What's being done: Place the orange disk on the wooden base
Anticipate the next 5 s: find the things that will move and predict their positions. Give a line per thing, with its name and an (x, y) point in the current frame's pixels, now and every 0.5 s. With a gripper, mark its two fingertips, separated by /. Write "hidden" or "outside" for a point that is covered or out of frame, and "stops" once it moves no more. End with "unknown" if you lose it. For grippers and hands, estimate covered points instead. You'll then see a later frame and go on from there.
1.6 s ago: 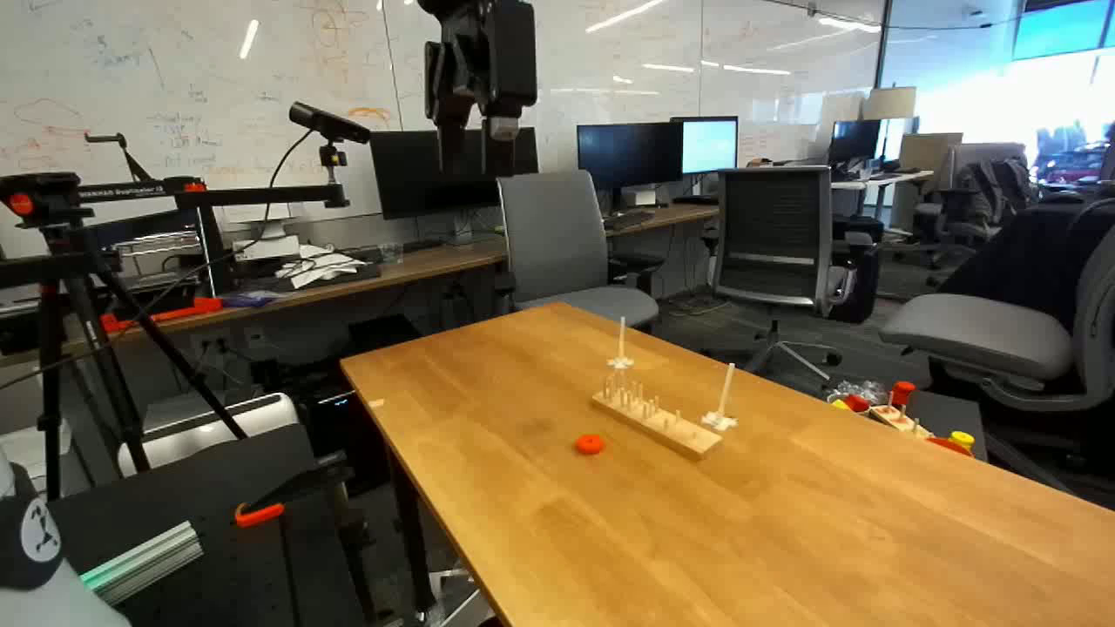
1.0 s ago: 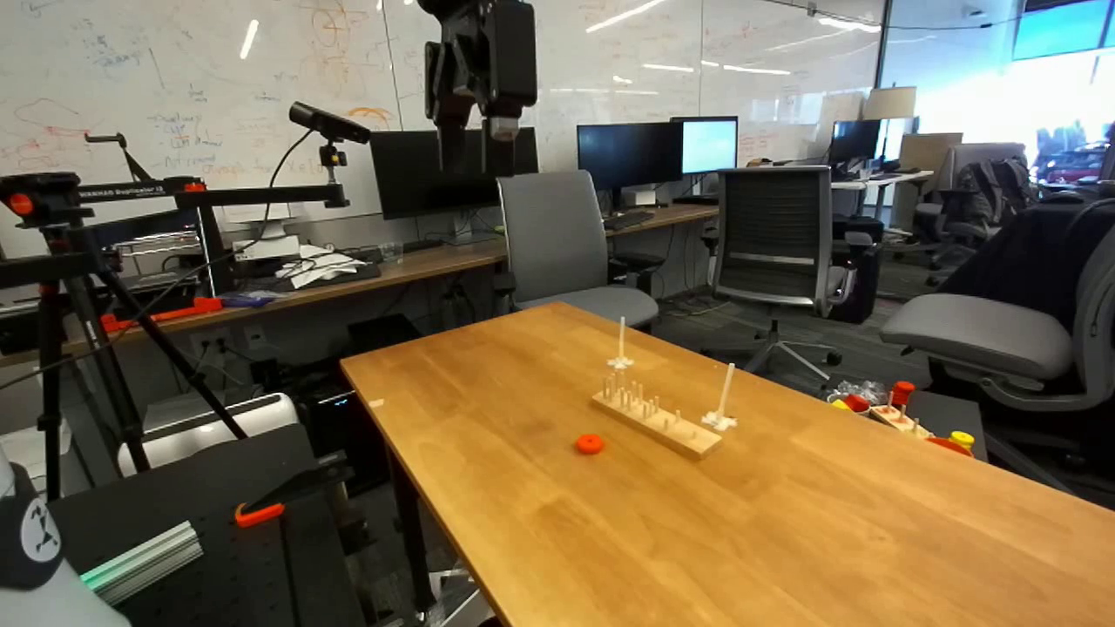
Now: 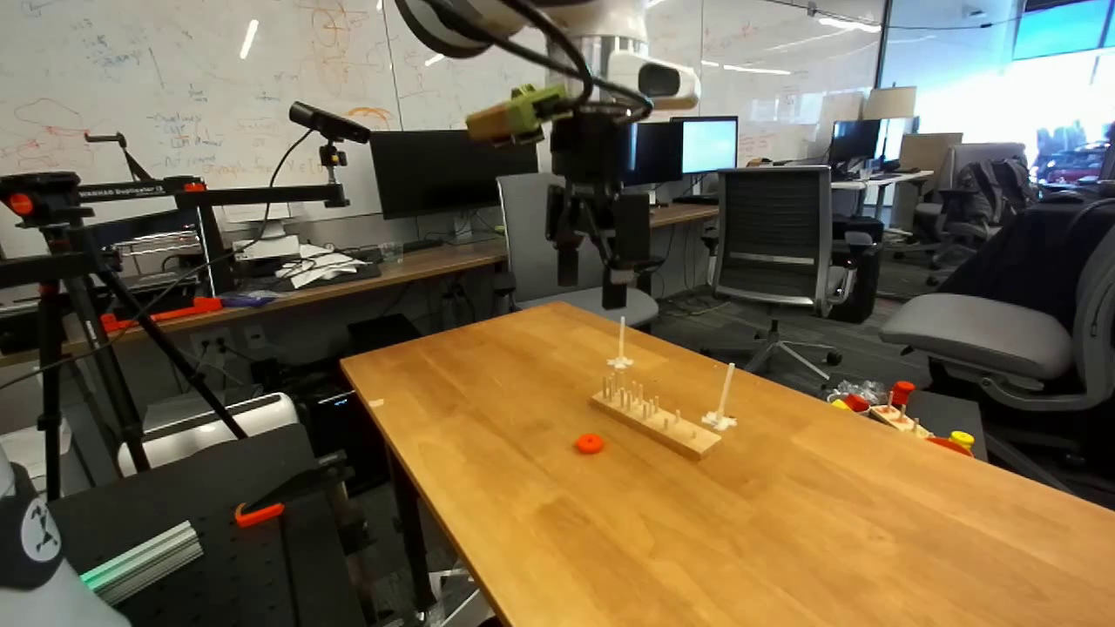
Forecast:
orange disk: (589, 444) (589, 444) (589, 444) (589, 444) (589, 444) (589, 444) (589, 444) (605, 427) (624, 409) (645, 409) (660, 409)
gripper: (615, 308)/(571, 288) (627, 380)/(590, 354) (620, 402)/(584, 373) (602, 437)/(568, 409) (604, 449)/(570, 423) (607, 455)/(579, 434) (598, 450)/(584, 437) (614, 447)/(601, 433) (636, 415)/(622, 402) (660, 417)/(645, 405) (673, 415)/(657, 404)

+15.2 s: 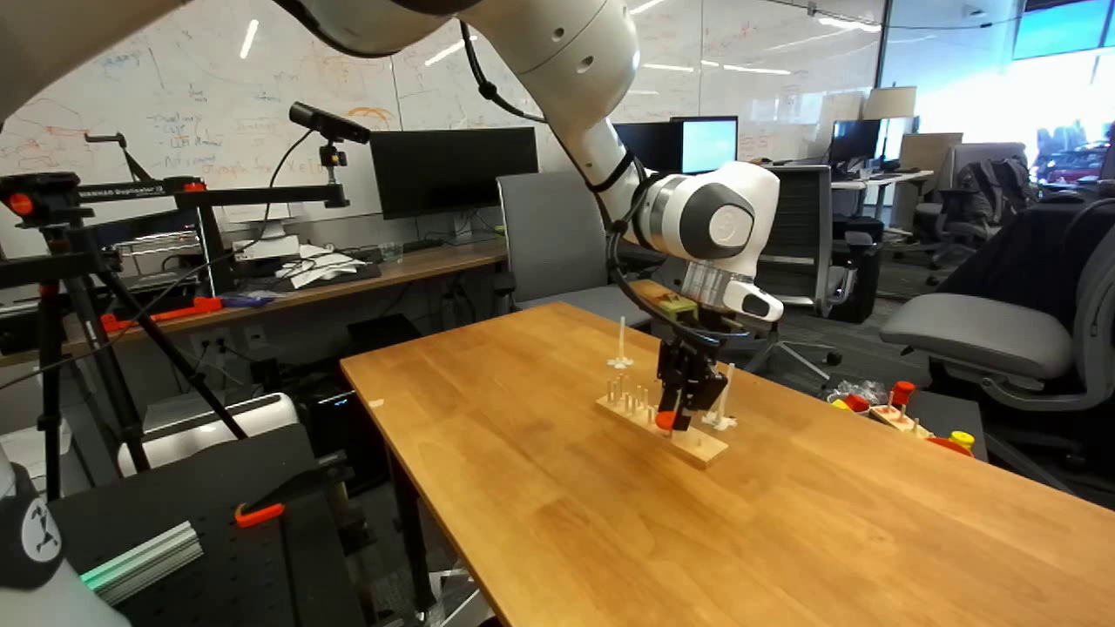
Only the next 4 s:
gripper: (680, 430)/(666, 417) (681, 430)/(668, 416) (682, 432)/(669, 418) (687, 423)/(674, 410) (684, 427)/(670, 414) (681, 434)/(668, 421) (680, 444)/(667, 429) (692, 410)/(662, 385) (668, 302)/(631, 291)

